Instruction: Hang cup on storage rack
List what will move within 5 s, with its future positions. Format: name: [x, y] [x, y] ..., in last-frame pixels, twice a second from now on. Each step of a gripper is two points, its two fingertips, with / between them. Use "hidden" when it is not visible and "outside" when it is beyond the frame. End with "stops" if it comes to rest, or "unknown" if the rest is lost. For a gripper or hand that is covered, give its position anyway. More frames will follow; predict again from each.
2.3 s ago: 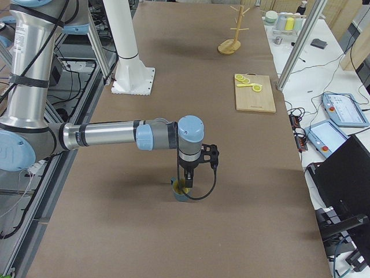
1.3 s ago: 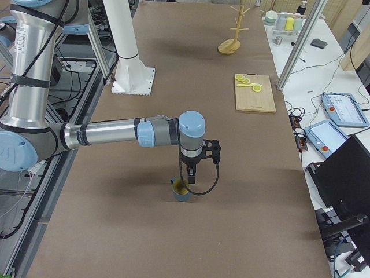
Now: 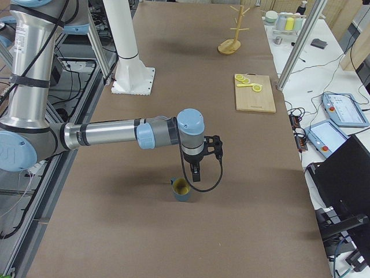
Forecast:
blue cup with yellow interior: [182, 190] [182, 190] [182, 190] [182, 190] [182, 190] [186, 186] [195, 177] [209, 162] [227, 139] [225, 120] [217, 103]
robot's right gripper: [194, 160]/[197, 179] [188, 174]/[190, 193] [178, 186]/[181, 206] [183, 187]/[187, 204] [184, 193]/[188, 203] [186, 196]/[186, 197] [193, 186]/[193, 187] [214, 167]/[214, 168] [229, 143]/[229, 144] [229, 120]/[229, 120] [216, 100]/[215, 101]

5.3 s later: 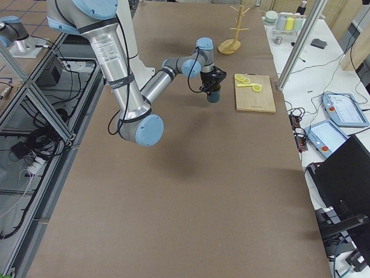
blue cup with yellow interior: [213, 93] [208, 85] [204, 79] stops
robot's left gripper: outside outside outside outside outside outside outside outside [217, 3]/[211, 6] [222, 19]/[214, 21] [224, 41]/[215, 44]
robot's right gripper: [210, 95]/[210, 96] [201, 87]/[200, 87] [200, 78]/[200, 79] [199, 79]/[198, 79] [201, 78]/[196, 80] [211, 74]/[203, 81] [226, 84]/[221, 95] [230, 114]/[230, 127] [215, 150]/[217, 167] [196, 173]/[196, 192] [191, 177]/[191, 197]

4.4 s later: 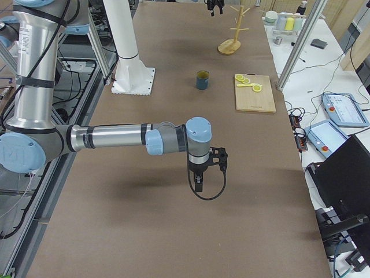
robot's left gripper: [221, 16]/[213, 18] [224, 37]/[215, 40] [222, 57]/[213, 60] [215, 65]/[206, 69] [210, 71]/[201, 74] [209, 75]/[202, 77] [210, 77]/[204, 79] [210, 77]/[205, 79] [212, 77]/[207, 79] stops
robot's right gripper: [198, 171]/[199, 190] [192, 177]/[191, 197] [191, 177]/[191, 197] [192, 176]/[191, 195] stops

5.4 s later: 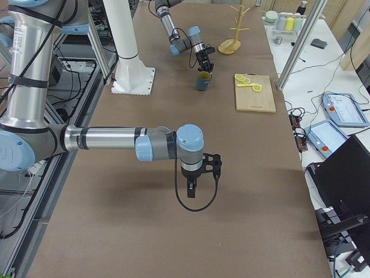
blue cup with yellow interior: [203, 81] [208, 75] [215, 66] [222, 55] [230, 43] [236, 34] [241, 27] [246, 20] [246, 18] [245, 16] [244, 15]
robot's left gripper: [211, 79]/[209, 80] [213, 76]/[212, 76] [220, 69]/[220, 69] [220, 62]/[220, 62] [224, 54]/[224, 53] [232, 43]/[233, 43] [240, 32]/[241, 32] [242, 29]/[243, 28] [239, 26]/[239, 25] stops

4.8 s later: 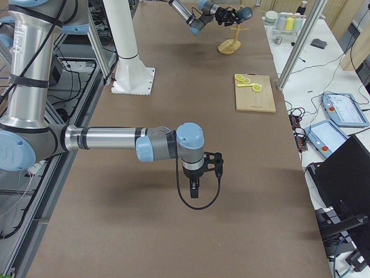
robot's left gripper: [240, 24]/[240, 24] [239, 25]/[240, 25] [239, 27]/[240, 26] [238, 29]/[240, 26] [234, 31]/[240, 20] [232, 26]/[238, 14] [226, 23]/[233, 10] [216, 29]/[220, 15] [212, 32]/[211, 20] [212, 32]/[207, 25] [214, 34]/[207, 34]

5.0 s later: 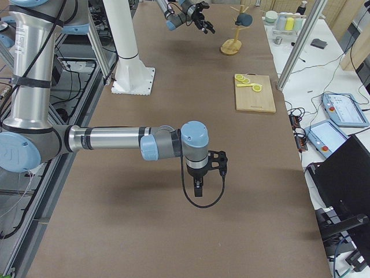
robot's left gripper: [214, 34]/[207, 34] [215, 33]/[207, 37] [218, 27]/[210, 33] [225, 15]/[216, 23] [225, 5]/[216, 13] outside/[213, 7] outside/[209, 2] outside outside stops
robot's right gripper: [200, 174]/[200, 194] [199, 174]/[199, 194] [199, 176]/[199, 195] [198, 177]/[198, 197] [198, 178]/[198, 198] [198, 179]/[198, 199] [197, 181]/[196, 201] stops

